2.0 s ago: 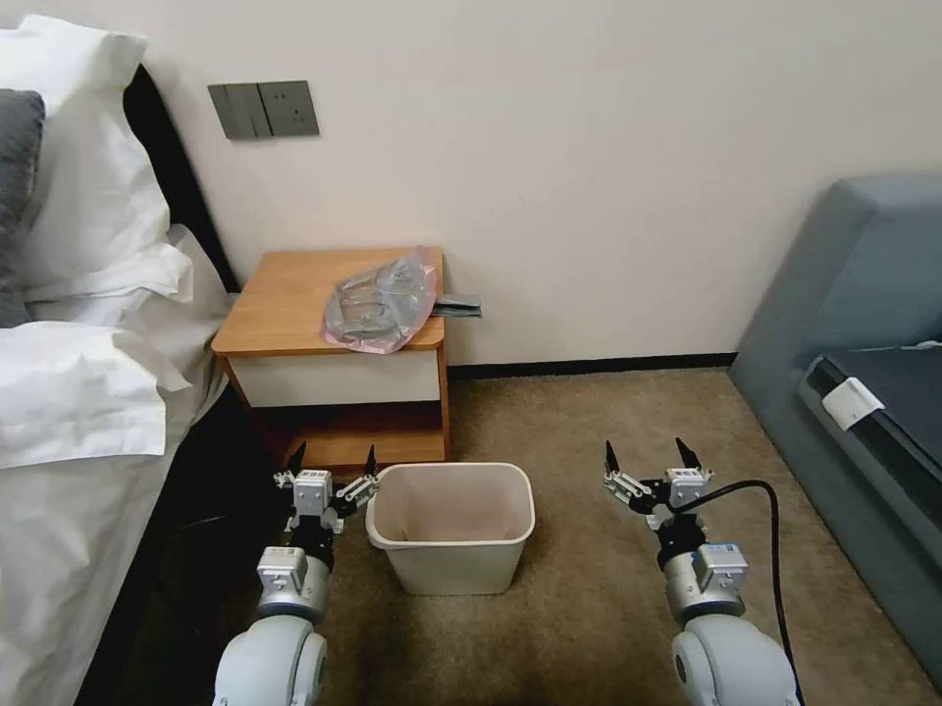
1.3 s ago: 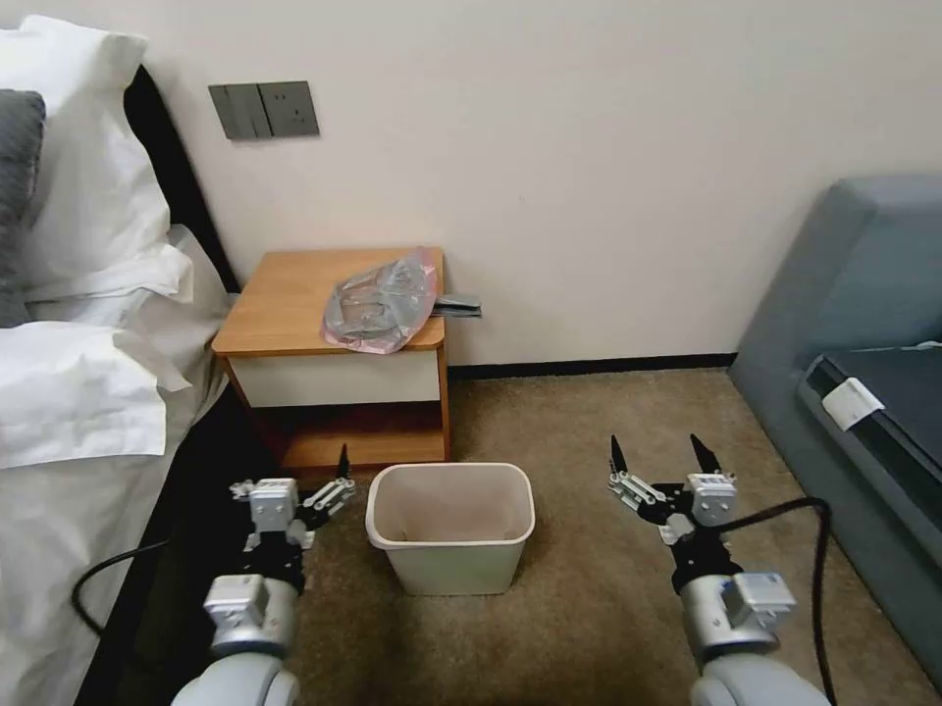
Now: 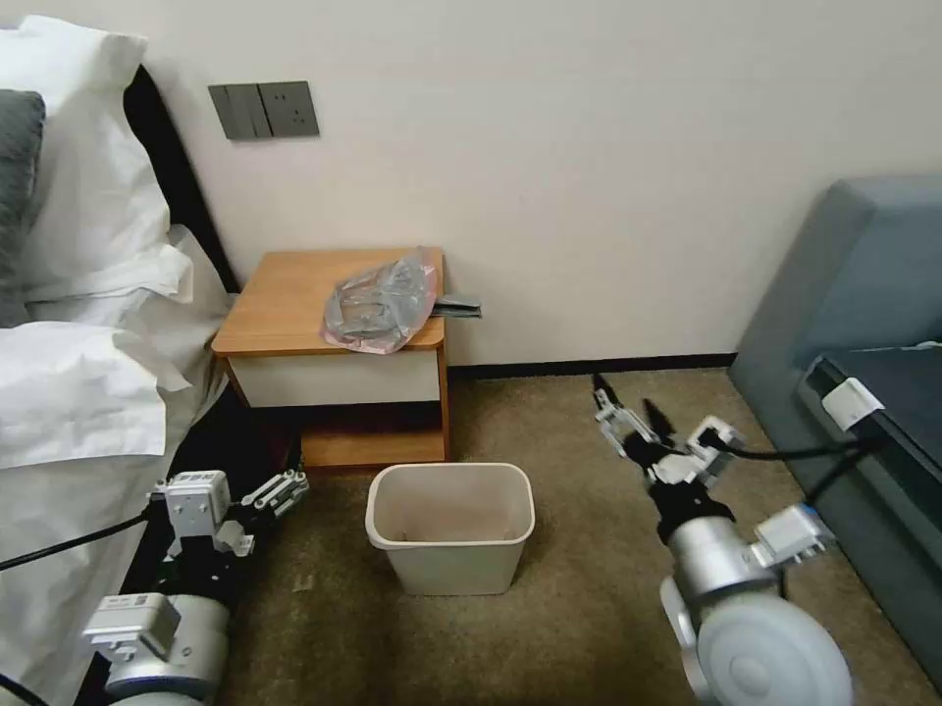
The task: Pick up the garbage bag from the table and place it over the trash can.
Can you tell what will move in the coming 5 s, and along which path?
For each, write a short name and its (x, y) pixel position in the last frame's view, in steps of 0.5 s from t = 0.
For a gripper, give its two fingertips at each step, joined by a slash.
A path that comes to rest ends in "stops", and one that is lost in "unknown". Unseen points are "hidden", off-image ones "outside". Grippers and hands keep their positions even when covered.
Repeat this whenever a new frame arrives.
gray garbage bag with pink rim: (387, 302) (387, 302) (387, 302) (387, 302) (387, 302) (387, 302) (377, 313) (377, 354) (387, 438) (390, 494) (389, 502)
robot's left gripper: (207, 439)/(299, 434) (203, 447)/(295, 441) (202, 459)/(294, 451) (203, 462)/(296, 457) (204, 471)/(298, 467) (205, 469)/(299, 465) (202, 460)/(297, 456) (204, 456)/(299, 453) (206, 447)/(301, 445) (207, 444)/(302, 442) (207, 438)/(303, 437)
robot's right gripper: (628, 402)/(587, 373) (549, 375)/(546, 329) (497, 334)/(497, 284) (474, 329)/(468, 283) (470, 325)/(464, 290) (466, 309)/(464, 296) (457, 305)/(457, 305) (465, 342)/(465, 341) (466, 402)/(466, 401) (463, 459)/(463, 459) (462, 455)/(462, 455)

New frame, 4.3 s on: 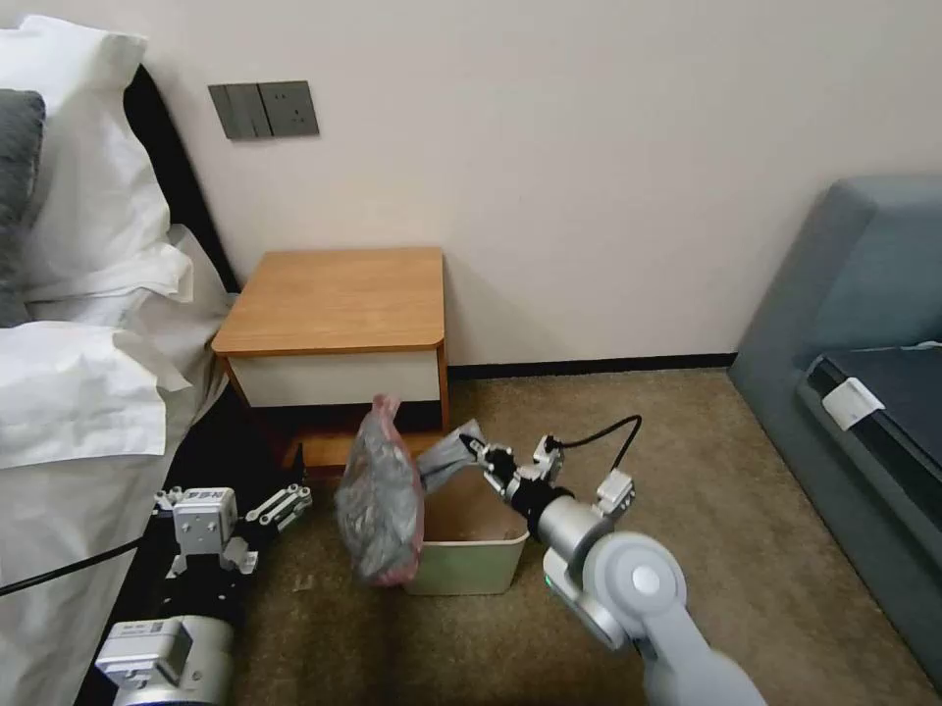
gray garbage bag with pink rim: (390, 491) (389, 499) (388, 506) (387, 513) (403, 512) stops
robot's left gripper: (206, 447)/(301, 445) (207, 439)/(303, 438) (207, 434)/(303, 433) (210, 432)/(304, 430) (212, 432)/(306, 429) (215, 438)/(307, 434) (234, 440)/(322, 436) (300, 463)/(375, 462) (333, 480)/(391, 478) (342, 494)/(390, 491) (346, 474)/(396, 474)
robot's right gripper: (462, 436)/(462, 436) (461, 460)/(461, 459) (468, 473)/(463, 467) (492, 502)/(467, 472) (511, 508)/(471, 462) (541, 472)/(500, 431) (572, 416)/(521, 394) (576, 418)/(525, 396) (585, 428)/(535, 404) stops

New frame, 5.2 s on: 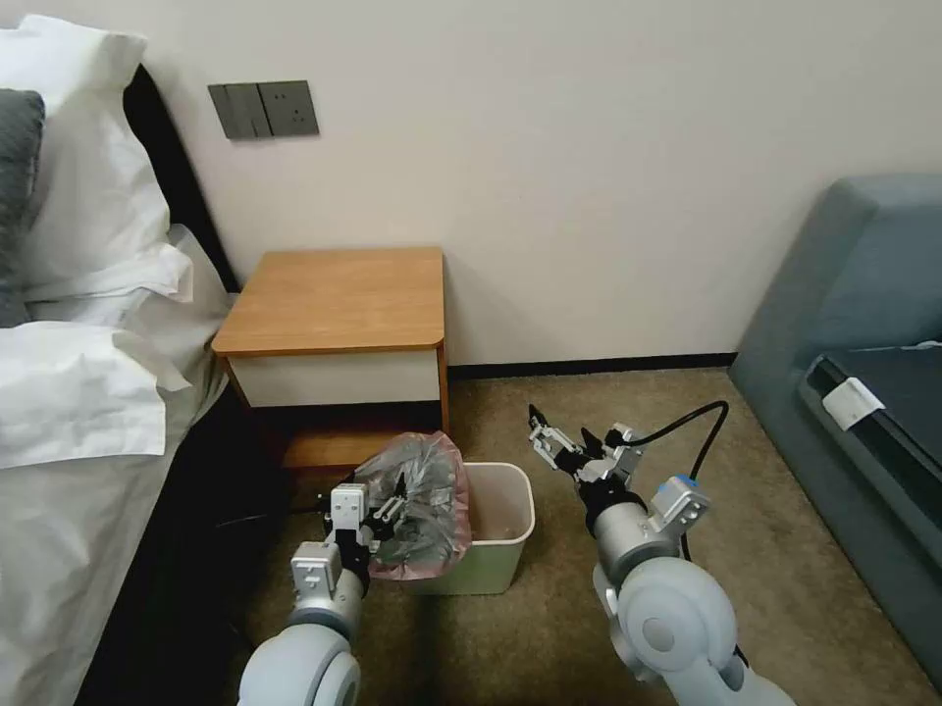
gray garbage bag with pink rim: (409, 507) (408, 507) (408, 507) (412, 506) (412, 506) (411, 506) (414, 505) (415, 503) (414, 502) (414, 501) (418, 488)
beige plastic trash can: (450, 525) (450, 525) (450, 525) (450, 525) (450, 525) (450, 525) (450, 525) (450, 525) (450, 525) (451, 521) (454, 498)
robot's left gripper: (357, 477)/(405, 476) (346, 497)/(394, 493) (348, 494)/(387, 491) (359, 487)/(399, 484) (359, 488)/(398, 485) (350, 488)/(388, 484) (358, 485)/(393, 482) (365, 489)/(395, 486) (368, 486)/(394, 484) (377, 492)/(388, 491) (386, 483)/(391, 483)
robot's right gripper: (582, 433)/(532, 409) (578, 436)/(528, 413) (577, 438)/(526, 416) (575, 442)/(524, 420) (573, 444)/(523, 422) stops

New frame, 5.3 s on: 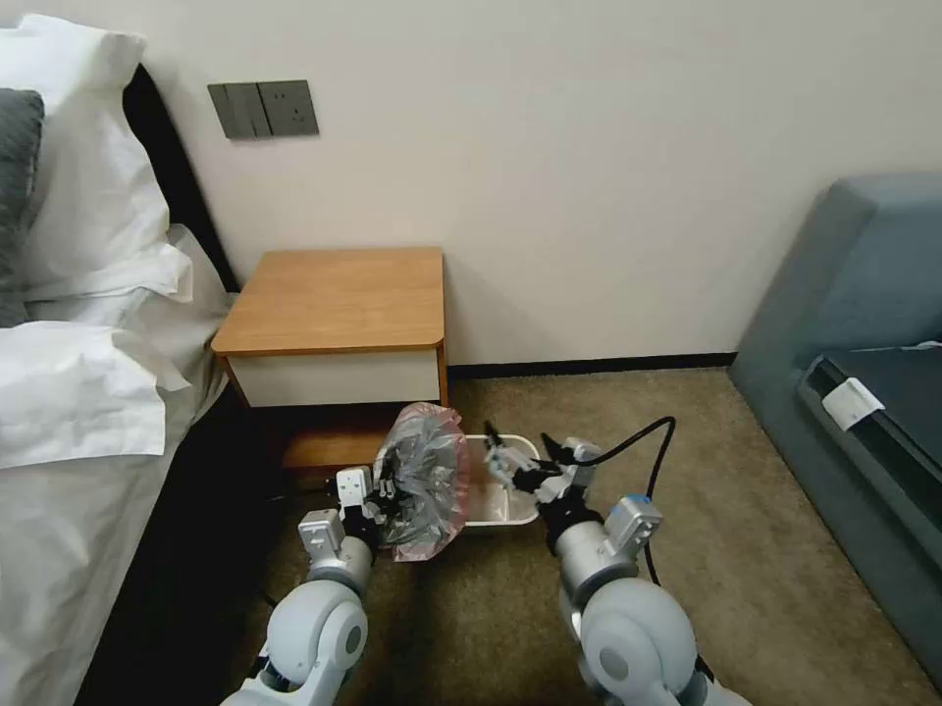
gray garbage bag with pink rim: (419, 481) (417, 479) (415, 478) (415, 477) (418, 475) (417, 475) (424, 469) (431, 465) (428, 457) stops
beige plastic trash can: (456, 484) (457, 481) (457, 478) (459, 477) (462, 475) (455, 471) (445, 463) (437, 457) (432, 446) stops
robot's left gripper: (386, 462)/(390, 462) (384, 452)/(388, 452) (378, 449)/(382, 448) (383, 446)/(386, 445) (387, 446)/(390, 446) (380, 445)/(384, 444) (366, 440)/(369, 439) (362, 438)/(365, 438) (358, 427)/(361, 426) (352, 420)/(355, 419) (355, 413)/(359, 412)
robot's right gripper: (543, 438)/(488, 425) (487, 462)/(432, 467) (475, 458)/(426, 469) (452, 449)/(422, 456) (442, 452)/(436, 454) (448, 445)/(448, 445) (477, 429)/(476, 429) (499, 419)/(499, 419) (518, 420)/(501, 425) (525, 409)/(481, 434) (494, 414)/(449, 447)

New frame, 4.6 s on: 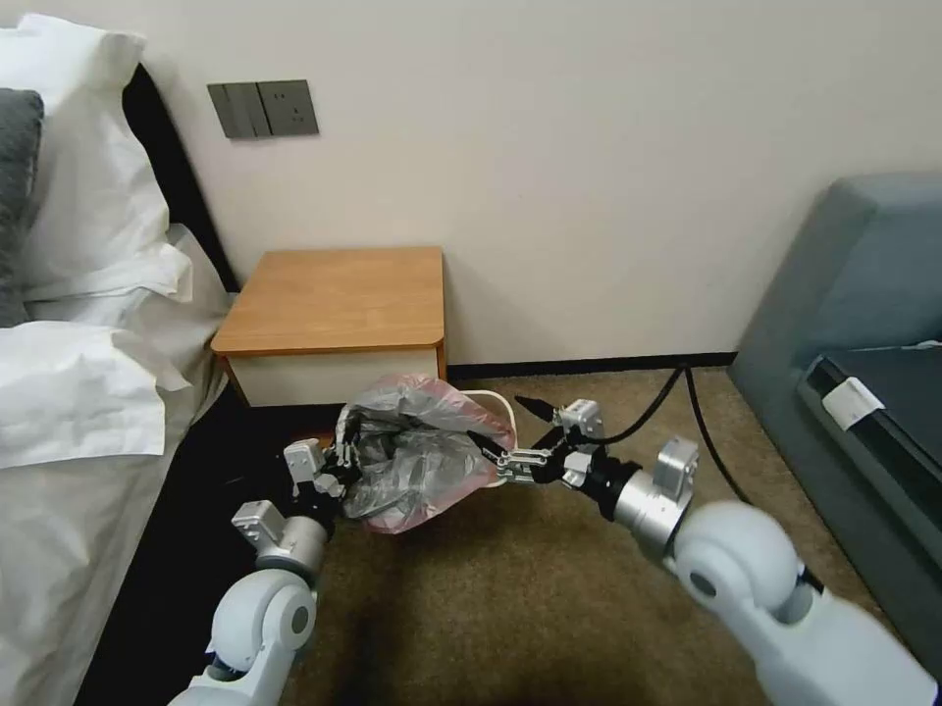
gray garbage bag with pink rim: (421, 453) (422, 455) (419, 455) (420, 455) (429, 453) (440, 448) stops
robot's left gripper: (353, 419)/(356, 418) (355, 412)/(359, 412) (356, 409)/(360, 408) (359, 407)/(362, 406) (360, 412)/(363, 411) (366, 416)/(370, 416) (368, 410)/(371, 409) stops
robot's right gripper: (519, 402)/(473, 435) (491, 416)/(445, 448) (474, 426)/(451, 441) (461, 431)/(461, 431) (466, 394)/(465, 394) (496, 351)/(495, 351) (527, 379)/(527, 379) (544, 405)/(529, 409) (560, 425)/(523, 442) (585, 407)/(538, 418) (593, 385)/(542, 395)

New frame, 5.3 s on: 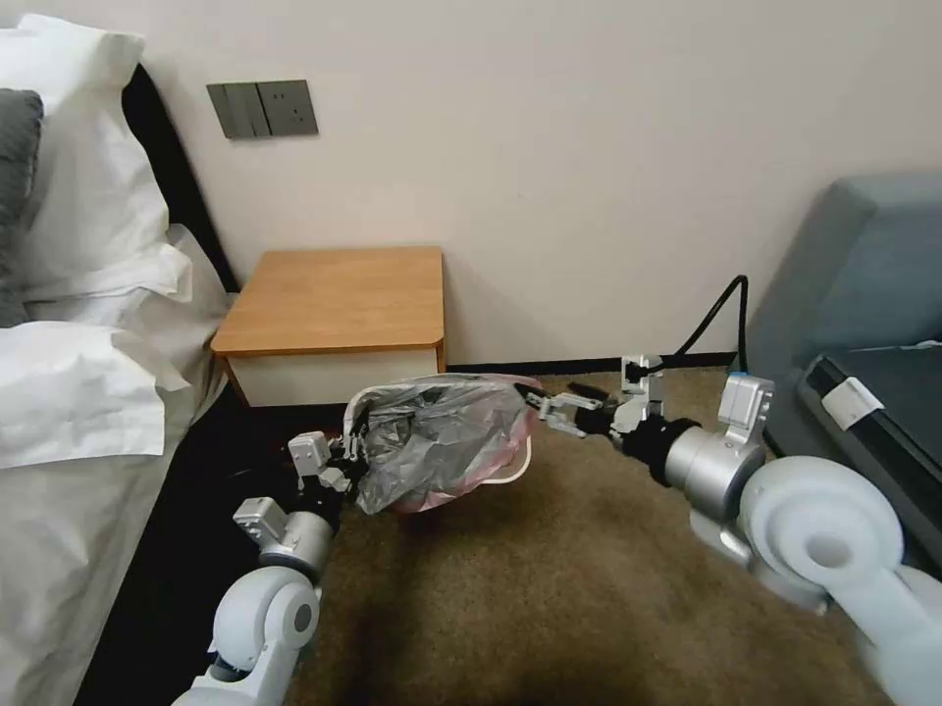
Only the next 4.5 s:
beige plastic trash can: (439, 435) (443, 434) (446, 432) (444, 427) (444, 423) (445, 421) (445, 421) (442, 418) (436, 418) (432, 416)
robot's left gripper: (361, 409)/(365, 408) (368, 407)/(371, 406) (368, 400)/(372, 399) (365, 391)/(369, 391) (366, 390)/(370, 390) (364, 390)/(368, 389) (368, 394)/(372, 393) (363, 395)/(366, 394) (355, 397)/(358, 396) (350, 397)/(353, 396)
robot's right gripper: (565, 392)/(512, 388) (513, 459)/(472, 412) (521, 465)/(477, 419) (517, 461)/(474, 416) (505, 450)/(463, 408) (498, 438)/(463, 406) (484, 422)/(471, 412) (479, 425)/(479, 425) (492, 448)/(492, 448) (500, 463)/(499, 462)

